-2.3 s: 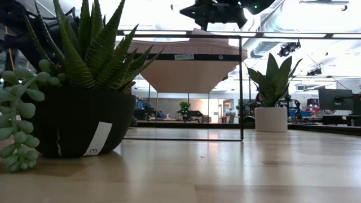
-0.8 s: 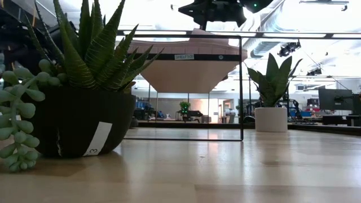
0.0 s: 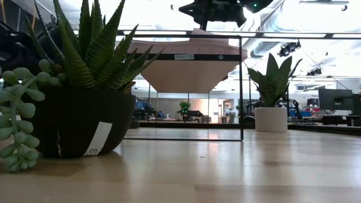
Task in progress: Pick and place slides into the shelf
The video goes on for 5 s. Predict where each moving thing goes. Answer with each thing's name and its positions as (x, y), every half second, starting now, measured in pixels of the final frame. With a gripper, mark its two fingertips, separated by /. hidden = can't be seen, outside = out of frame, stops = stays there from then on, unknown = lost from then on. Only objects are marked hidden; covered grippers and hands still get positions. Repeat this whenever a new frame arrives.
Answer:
black slide sandal: (104, 121) (105, 121) (107, 120) (107, 112) (113, 95) (102, 52) (96, 16) (122, 15) (126, 12) (136, 16) (145, 27)
robot's left gripper: (90, 106)/(97, 101) (94, 104)/(97, 101) (98, 97)/(99, 97) (106, 85)/(106, 85) (111, 68)/(111, 68) (113, 38)/(113, 38) (116, 12)/(116, 12) outside outside outside (136, 15)/(136, 15)
robot's right gripper: (180, 10)/(180, 10) (181, 11)/(181, 11) (181, 11)/(181, 11) (181, 11)/(181, 11) (181, 12)/(181, 12) (180, 15)/(180, 15) (186, 18)/(186, 22) (190, 12)/(189, 22) (189, 5)/(188, 14) (192, 15)/(191, 23) (198, 22)/(198, 29)

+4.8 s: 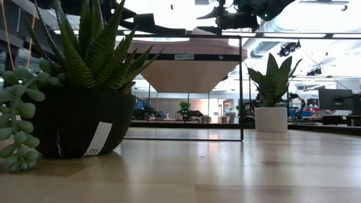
black slide sandal: (144, 25) (147, 31) (152, 28) (156, 27) (161, 27) (166, 26) (171, 26) (174, 25) (179, 29) (181, 35) (182, 40)
robot's left gripper: (135, 10)/(135, 10) (139, 17)/(139, 17) (143, 13)/(143, 13) (148, 14)/(148, 14) (150, 11)/(150, 11) (157, 9)/(157, 9) (158, 12)/(158, 12) (158, 12)/(158, 12) (158, 15)/(158, 12) (155, 14)/(155, 12) (154, 14)/(154, 12)
robot's right gripper: (196, 19)/(196, 27) (198, 24)/(199, 31) (198, 23)/(199, 31) (199, 23)/(201, 36) (199, 23)/(201, 36) (198, 23)/(200, 36) (198, 24)/(200, 34) (199, 28)/(200, 32) (203, 30)/(204, 33) (209, 35)/(210, 37) (209, 37)/(210, 40)

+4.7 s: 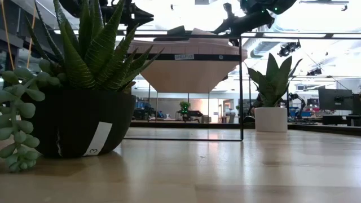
black slide sandal: (182, 37) (181, 41) (182, 43) (183, 44) (181, 42) (175, 39) (175, 45) (178, 46) (183, 37) (197, 28) (203, 27)
robot's left gripper: (154, 14)/(154, 12) (154, 16)/(154, 14) (154, 18)/(154, 16) (154, 19)/(154, 17) (154, 22)/(154, 19) (154, 22)/(154, 20) (154, 22)/(154, 20) (154, 23)/(154, 21) stops
robot's right gripper: (210, 36)/(211, 39) (208, 40)/(209, 43) (207, 46)/(207, 48) (211, 46)/(212, 48) (210, 46)/(211, 49) (201, 44)/(202, 46) (201, 50)/(201, 53) (205, 52)/(206, 54) (210, 41)/(211, 44) (223, 31)/(224, 34) (228, 27)/(229, 29)

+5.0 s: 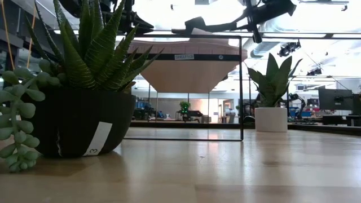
black slide sandal: (203, 27) (202, 27) (206, 22) (204, 34) (197, 38) (191, 43) (186, 49) hidden hidden hidden hidden
robot's right gripper: (228, 27)/(229, 29) (227, 27)/(228, 30) (233, 31)/(233, 33) (230, 40)/(231, 43) (220, 40)/(220, 43) (214, 49)/(214, 52) (210, 55)/(210, 58) (211, 61)/(211, 64) (212, 65)/(212, 68) (212, 69)/(213, 71) (212, 71)/(213, 73)

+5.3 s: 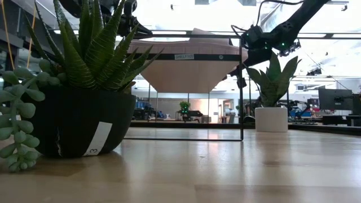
robot's left gripper: (152, 32)/(153, 30) (152, 32)/(152, 30) (152, 32)/(152, 30) (152, 32)/(152, 30) (152, 32)/(152, 30) (152, 32)/(152, 30) (159, 46)/(160, 43) (151, 65)/(152, 64) (155, 72)/(156, 71) (157, 70)/(158, 69) (160, 74)/(161, 73)
robot's right gripper: (211, 70)/(212, 73) (212, 74)/(213, 76) (213, 76)/(214, 78) (213, 76)/(214, 78) stops

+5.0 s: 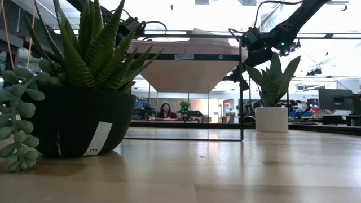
robot's left gripper: (160, 74)/(161, 73) (160, 78)/(161, 77) (160, 78)/(161, 77) (160, 78)/(160, 77) (160, 78)/(161, 77) (161, 74)/(162, 73) (161, 50)/(162, 49) (164, 12)/(164, 9) outside outside outside
robot's right gripper: (211, 73)/(214, 81) (211, 73)/(214, 81) (211, 75)/(215, 83) (211, 73)/(215, 81) (211, 62)/(213, 69) (208, 46)/(209, 54) (213, 16)/(211, 24) outside outside outside outside

